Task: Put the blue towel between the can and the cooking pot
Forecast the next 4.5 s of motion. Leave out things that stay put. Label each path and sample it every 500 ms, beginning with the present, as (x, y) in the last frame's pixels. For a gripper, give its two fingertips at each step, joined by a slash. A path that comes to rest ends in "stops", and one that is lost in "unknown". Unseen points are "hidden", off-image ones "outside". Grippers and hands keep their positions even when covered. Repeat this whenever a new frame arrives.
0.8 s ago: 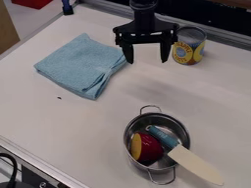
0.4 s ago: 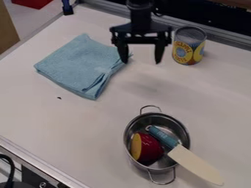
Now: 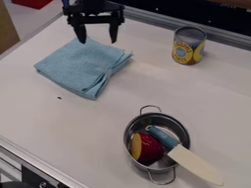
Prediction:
blue folded towel: (83, 66) (83, 66) (83, 66) (89, 68) (99, 72) (124, 82) (140, 87) (152, 90) (165, 91) (165, 91)
black robot gripper: (84, 43)/(113, 43) (80, 52)/(99, 52) (76, 62)/(84, 62) (81, 68)/(84, 68) (91, 73)/(95, 73) (117, 81)/(121, 81) (134, 86)/(137, 86) (146, 88)/(150, 88) (162, 82)/(167, 82) (162, 84)/(168, 84)

